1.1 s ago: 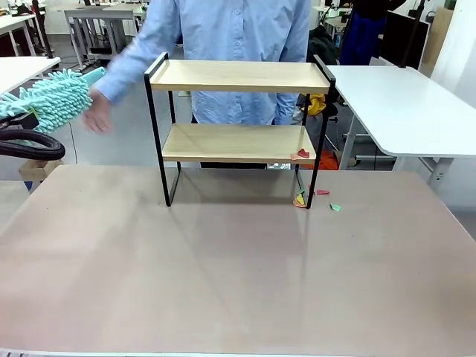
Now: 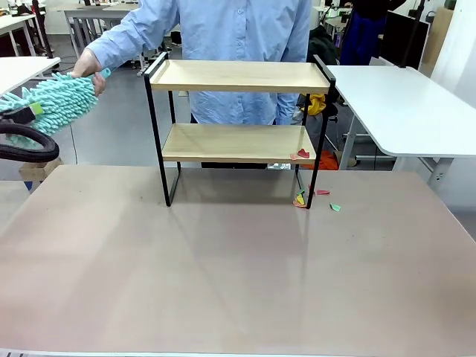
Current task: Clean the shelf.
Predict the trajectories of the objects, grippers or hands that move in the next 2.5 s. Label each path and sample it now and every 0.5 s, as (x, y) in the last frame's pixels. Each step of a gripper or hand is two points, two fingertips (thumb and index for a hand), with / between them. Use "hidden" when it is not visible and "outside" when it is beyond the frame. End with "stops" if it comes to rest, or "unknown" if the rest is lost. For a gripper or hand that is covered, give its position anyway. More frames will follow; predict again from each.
teal microfiber duster: (51, 106) (53, 108) (61, 105) (63, 105) (48, 116) hidden
human hand: (73, 77)/(85, 89) (76, 76)/(89, 88) (86, 76)/(98, 88) (91, 77)/(101, 89) (79, 84)/(83, 96) outside
robot's left gripper: (44, 109)/(14, 110) outside outside outside stops

